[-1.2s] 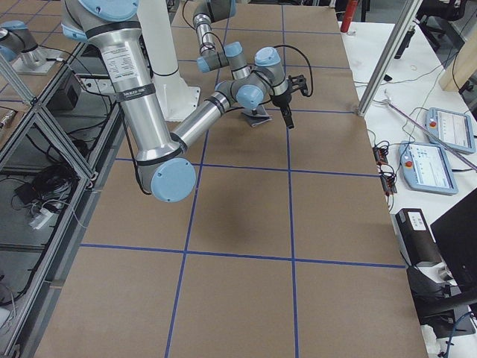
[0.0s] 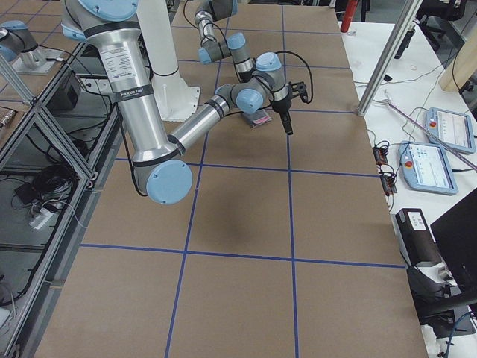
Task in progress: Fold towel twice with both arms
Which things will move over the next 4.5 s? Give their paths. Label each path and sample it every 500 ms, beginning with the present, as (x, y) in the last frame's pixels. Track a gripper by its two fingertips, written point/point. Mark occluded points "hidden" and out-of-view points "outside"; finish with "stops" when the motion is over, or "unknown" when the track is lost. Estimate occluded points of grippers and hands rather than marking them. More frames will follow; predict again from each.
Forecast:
robot's left gripper: (257, 100)/(260, 106) (264, 62)/(264, 72) (277, 26)/(273, 36) outside/(278, 4) outside outside outside outside stops
robot's right gripper: (287, 119)/(290, 134) (290, 142)/(295, 158) (293, 191)/(303, 211) (280, 247)/(289, 275) (271, 258)/(276, 287) (282, 238)/(287, 265) (273, 236)/(276, 262) stops

